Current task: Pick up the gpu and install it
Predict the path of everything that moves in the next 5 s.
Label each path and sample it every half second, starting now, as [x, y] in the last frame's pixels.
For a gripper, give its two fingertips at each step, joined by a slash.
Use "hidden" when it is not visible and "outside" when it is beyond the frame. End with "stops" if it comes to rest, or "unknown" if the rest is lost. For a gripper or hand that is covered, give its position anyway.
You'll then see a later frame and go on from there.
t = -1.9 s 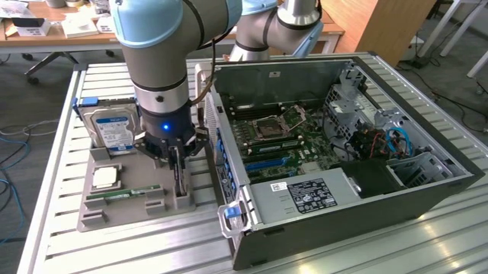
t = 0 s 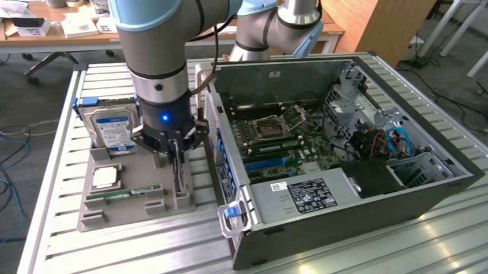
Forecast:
graphics card: [177, 159] [176, 157] [176, 154] [176, 152] [175, 151] [175, 150] [175, 150] [175, 148] [174, 143] [173, 135] [172, 127]
gripper: [183, 160]/[174, 161] [182, 157]/[173, 158] [182, 156]/[173, 157] [182, 153]/[172, 154] [182, 153]/[173, 154] [181, 153]/[173, 154] [181, 152]/[173, 153] [181, 149]/[172, 150] [180, 146]/[172, 147] [179, 132]/[169, 133] [178, 126]/[168, 127]

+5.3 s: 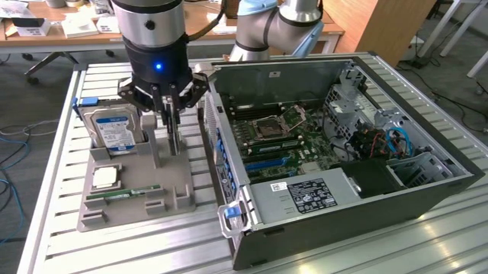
graphics card: [172, 123] [171, 117] [170, 110] [169, 104] [168, 98] [167, 92] [166, 86] [166, 85] [170, 84] [176, 83] [189, 82]
gripper: [177, 122]/[168, 123] [177, 116]/[167, 117] [176, 110]/[166, 111] [175, 103]/[165, 104] [174, 97]/[164, 98] [173, 91]/[163, 92] [173, 86]/[162, 87] [172, 83]/[162, 84] [174, 83]/[163, 84] [181, 82]/[171, 83] [193, 81]/[183, 82]

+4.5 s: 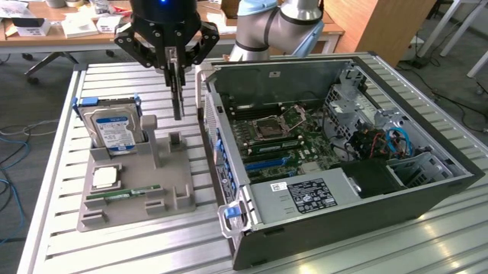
graphics card: [176, 83] [189, 82] [202, 81] [215, 80] [229, 79] [241, 78] [252, 77] [262, 76] [272, 75] [283, 74] [293, 72]
gripper: [181, 82]/[171, 83] [193, 81]/[183, 82] [206, 80]/[196, 81] [218, 79]/[208, 80] [229, 78]/[219, 79] [241, 77]/[231, 78] [253, 76]/[244, 77] [264, 75]/[254, 76] [273, 75]/[265, 75] [283, 74]/[275, 74] [294, 73]/[286, 74]

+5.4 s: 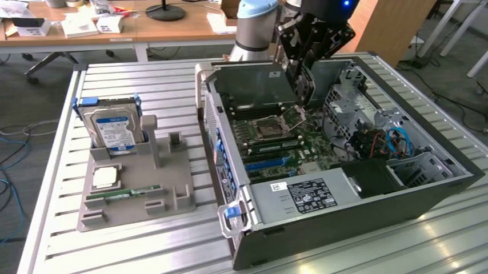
graphics card: [300, 72] [311, 70] [319, 69] [326, 68] [329, 68] [333, 67] stops
gripper: [303, 72]/[294, 73] [313, 72]/[305, 72] [324, 71]/[316, 71] [331, 70]/[324, 70] [333, 70]/[326, 70] [339, 69]/[331, 70] [344, 69]/[336, 69] stops

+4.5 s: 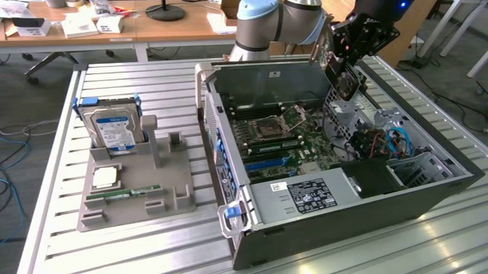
graphics card: [337, 67] [335, 67] [333, 68] [331, 68] [329, 69] [327, 69] [326, 70] [325, 71] [323, 72] stops
gripper: [344, 69]/[336, 69] [343, 69]/[336, 70] [341, 69]/[335, 70] [340, 69]/[334, 71] [338, 70]/[333, 72] [337, 70]/[332, 72] [336, 70]/[331, 73] [335, 71]/[330, 74] stops

